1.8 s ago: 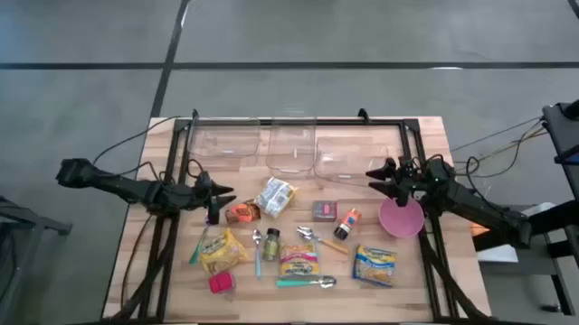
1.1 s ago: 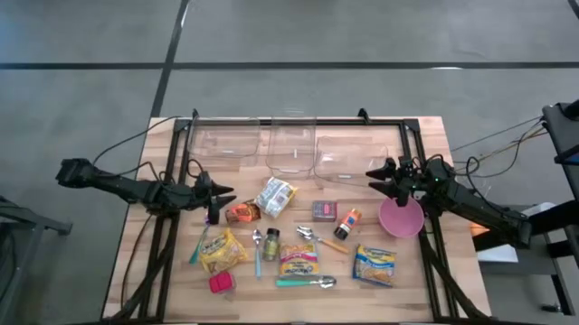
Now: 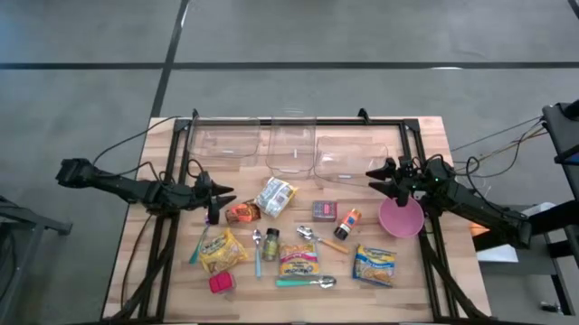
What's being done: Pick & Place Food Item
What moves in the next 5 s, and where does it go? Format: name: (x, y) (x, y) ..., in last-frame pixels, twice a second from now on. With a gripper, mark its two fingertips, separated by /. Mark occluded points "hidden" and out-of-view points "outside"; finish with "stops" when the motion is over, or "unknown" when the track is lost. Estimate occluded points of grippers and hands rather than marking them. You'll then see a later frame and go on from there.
robot's left gripper: (234, 190)/(237, 197) (234, 190)/(237, 197) (234, 190)/(237, 197) (237, 185)/(238, 192) (234, 179)/(233, 185) (234, 179)/(234, 185) (234, 177)/(233, 183) (232, 173)/(233, 180) stops
robot's right gripper: (368, 184)/(365, 174) (368, 184)/(365, 174) (368, 184)/(365, 174) (368, 184)/(365, 174) (368, 184)/(365, 174) (368, 184)/(365, 174) (368, 181)/(366, 173) (372, 173)/(369, 163) (370, 169)/(370, 156) (367, 166)/(367, 153) (364, 167)/(365, 152)

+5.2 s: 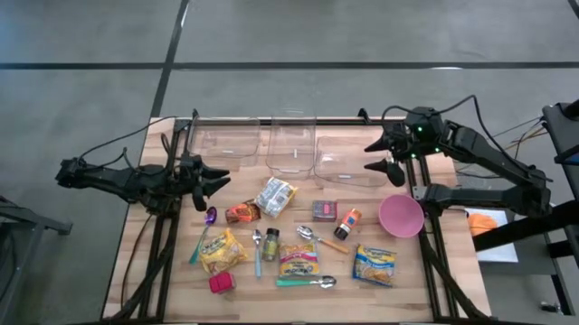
robot's right gripper: (364, 167)/(364, 152) (366, 177)/(363, 161) (367, 189)/(361, 172) (365, 198)/(357, 181) (366, 201)/(358, 184) (369, 213)/(358, 198) (374, 218)/(362, 204) (375, 223)/(363, 209) (372, 226)/(360, 214) (375, 228)/(363, 216) (363, 228)/(350, 217)

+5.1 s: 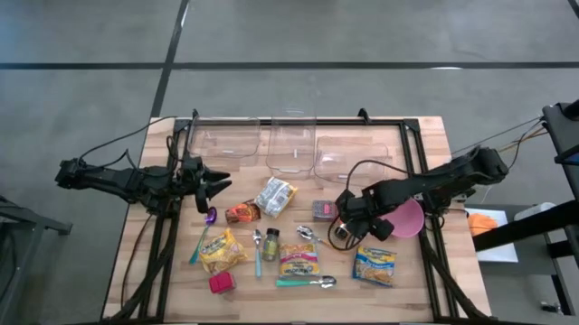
orange spice bottle with black cap: (347, 224) hidden hidden hidden hidden (327, 217) (311, 210) (301, 201) (288, 200) stops
robot's left gripper: (231, 175)/(232, 183) (231, 176)/(232, 183) (231, 176)/(232, 183) (231, 176)/(232, 183) (231, 174)/(232, 181) (243, 175)/(246, 185) (264, 187)/(266, 200) (272, 184)/(272, 208) (279, 186)/(279, 209) (284, 187)/(283, 207) (283, 193)/(282, 208)
robot's right gripper: (362, 227)/(349, 217) (354, 227)/(342, 217) (355, 228)/(345, 220) (352, 227)/(346, 221) (350, 231)/(347, 223) (329, 222)/(329, 214) (318, 220)/(317, 211) (300, 203)/(300, 195) (291, 208)/(291, 200) stops

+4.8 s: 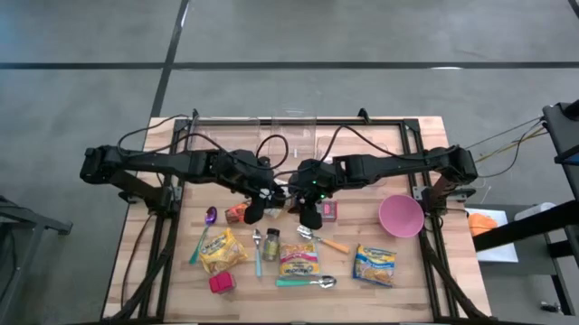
orange spice bottle with black cap: (284, 200) (284, 201) (284, 201) (284, 201) (282, 202) (258, 178) (234, 154) (218, 141) (216, 145) (214, 150) (212, 152)
robot's left gripper: (283, 194)/(282, 207) (282, 188)/(281, 212) (282, 193)/(281, 207) (281, 194)/(280, 207) (275, 191)/(274, 204) (248, 158)/(252, 169) (218, 139)/(226, 146) (206, 137)/(215, 143) (199, 140)/(207, 146) (201, 145)/(210, 152) (203, 146)/(211, 152)
robot's right gripper: (289, 211)/(289, 203) (289, 211)/(289, 203) (289, 213)/(289, 204) (289, 214)/(289, 205) (290, 219)/(289, 201) (294, 206)/(297, 187) (307, 195)/(312, 175) (324, 187)/(330, 168) (343, 178)/(350, 162) stops

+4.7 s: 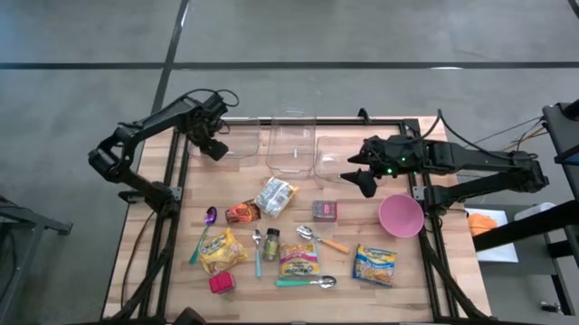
robot's left gripper: (202, 146)/(210, 153) (203, 146)/(211, 152) (202, 146)/(214, 155) (200, 146)/(213, 155) (198, 140)/(211, 150) (201, 126)/(215, 135) (202, 126)/(216, 135) (225, 131)/(236, 142) (241, 146)/(248, 162) (256, 160)/(261, 178) (258, 166)/(261, 186)
robot's right gripper: (341, 176)/(347, 162) (341, 175)/(347, 161) (341, 176)/(347, 161) (341, 176)/(347, 161) (340, 176)/(347, 161) (343, 167)/(350, 154) (345, 156)/(353, 142) (341, 152)/(349, 138) (340, 157)/(347, 142) (340, 156)/(347, 141) (342, 161)/(348, 144)

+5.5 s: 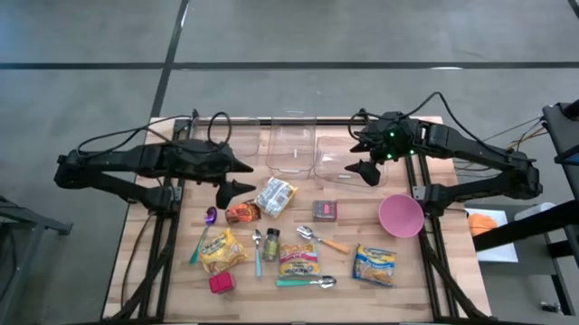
robot's left gripper: (253, 171)/(256, 189) (250, 192)/(251, 211) (243, 193)/(246, 212) (239, 202)/(243, 220) (248, 211)/(251, 225) (259, 216)/(257, 230) (268, 214)/(260, 234) (259, 227)/(267, 240) (272, 231)/(288, 232) (266, 227)/(280, 228) (264, 228)/(278, 231)

